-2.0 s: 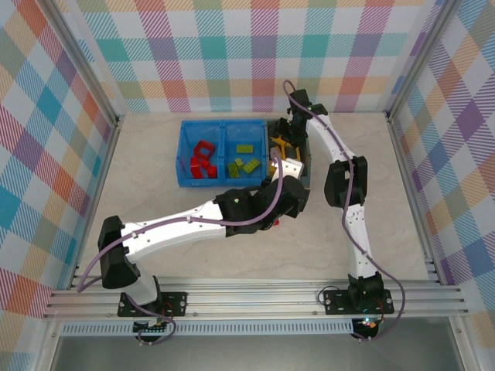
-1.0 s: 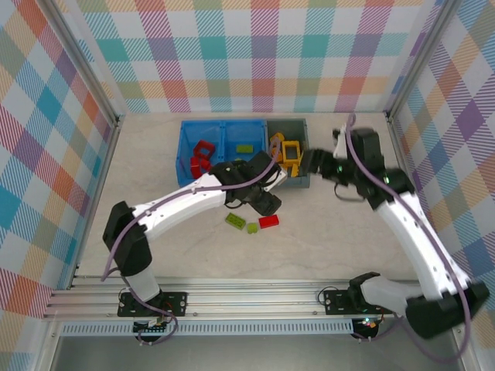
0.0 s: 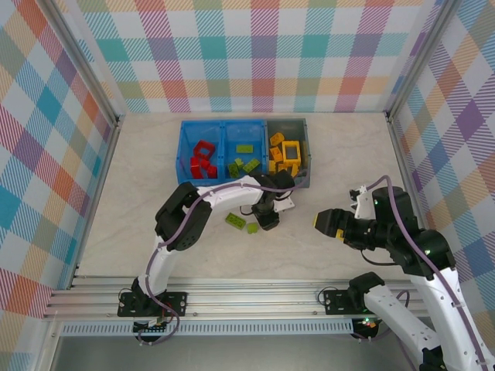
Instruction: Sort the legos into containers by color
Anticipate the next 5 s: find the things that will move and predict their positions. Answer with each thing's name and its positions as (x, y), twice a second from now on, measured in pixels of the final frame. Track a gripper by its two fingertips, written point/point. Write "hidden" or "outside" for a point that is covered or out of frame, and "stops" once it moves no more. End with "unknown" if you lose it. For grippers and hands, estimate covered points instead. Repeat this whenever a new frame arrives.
red rectangular lego brick: hidden (250, 178) (223, 163) (207, 154) hidden (213, 159) stops
long green lego brick: (236, 221) (236, 221) (236, 221) (236, 221) (236, 221) (236, 221) (236, 221) hidden hidden hidden (234, 154)
robot's left gripper: (264, 217)/(268, 225) (244, 188)/(250, 192) (199, 159)/(205, 157) (206, 152)/(212, 149) (205, 158)/(215, 153) (196, 149)/(208, 144) (186, 220)/(200, 214) (177, 239)/(189, 231) (188, 227)/(202, 220) (224, 193)/(242, 194) (223, 191)/(241, 193)
robot's right gripper: (314, 221)/(329, 229) (297, 223)/(314, 223) (186, 216)/(204, 201) (186, 188)/(207, 178) (188, 186)/(210, 177) (213, 204)/(234, 194) (227, 227)/(243, 213) (233, 227)/(243, 218) (235, 186)/(243, 182) (234, 147)/(242, 147) (230, 153)/(241, 154)

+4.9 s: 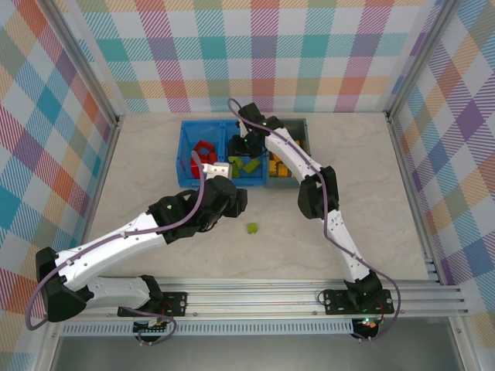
small green lego brick: (252, 228) (252, 228) (252, 228) hidden hidden hidden hidden hidden hidden (244, 155) (244, 155)
robot's left gripper: (223, 191)/(241, 193) (223, 192)/(242, 194) (230, 213)/(250, 219) (243, 226)/(264, 228) (245, 230)/(260, 231) (246, 225)/(255, 226) (237, 162)/(245, 161) (243, 147)/(250, 145) (242, 154)/(253, 152) (241, 151)/(252, 149) (177, 183)/(204, 171)
robot's right gripper: (231, 154)/(241, 154) (229, 151)/(240, 152) (260, 150)/(276, 150) (289, 228)/(307, 221) (292, 233)/(309, 227) (288, 237)/(304, 231) (243, 222)/(262, 205) (243, 171)/(266, 164) (238, 174)/(261, 168) (249, 173)/(272, 168) (312, 170)/(343, 173)

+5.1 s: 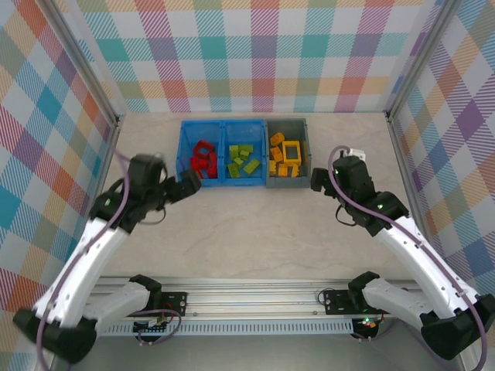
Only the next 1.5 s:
robot's left gripper: (169, 192)/(196, 180) (133, 206)/(164, 195) (140, 202)/(167, 195) (153, 188)/(179, 184)
robot's right gripper: (318, 173)/(350, 178) (341, 179)/(372, 187) (329, 187)/(357, 189) (328, 181)/(354, 182)

